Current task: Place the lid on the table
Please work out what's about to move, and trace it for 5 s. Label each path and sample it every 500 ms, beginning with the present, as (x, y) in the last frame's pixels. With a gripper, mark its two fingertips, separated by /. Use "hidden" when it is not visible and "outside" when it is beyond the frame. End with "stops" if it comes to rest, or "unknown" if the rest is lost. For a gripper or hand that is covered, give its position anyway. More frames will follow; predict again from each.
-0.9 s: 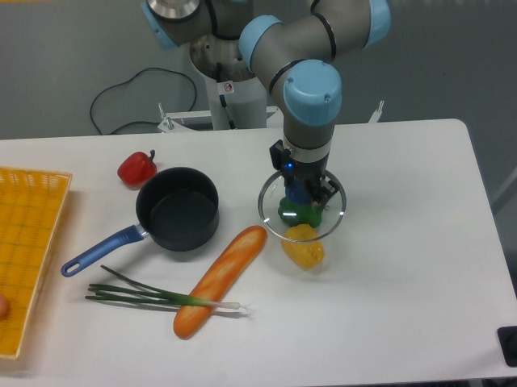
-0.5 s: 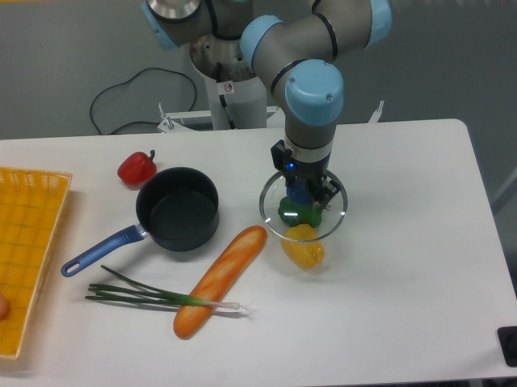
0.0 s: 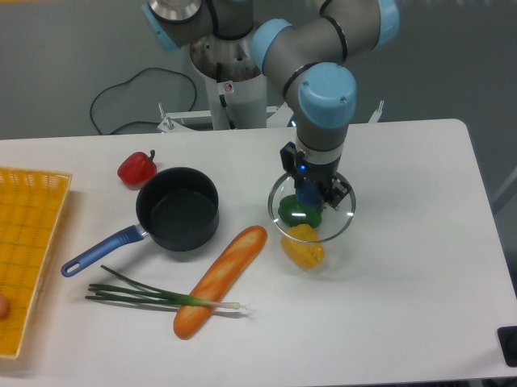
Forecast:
glass lid with blue knob: (311, 206) (331, 209) (351, 213) (369, 217) (379, 223) (375, 229) (372, 234) (369, 235) stops
gripper: (321, 203)/(301, 187) (334, 209)/(314, 193) (363, 212)/(342, 197) (382, 214)/(361, 201) (397, 223)/(375, 210) (389, 231)/(367, 218) (387, 234)/(365, 220) (383, 235)/(362, 221) (382, 236)/(361, 222) stops

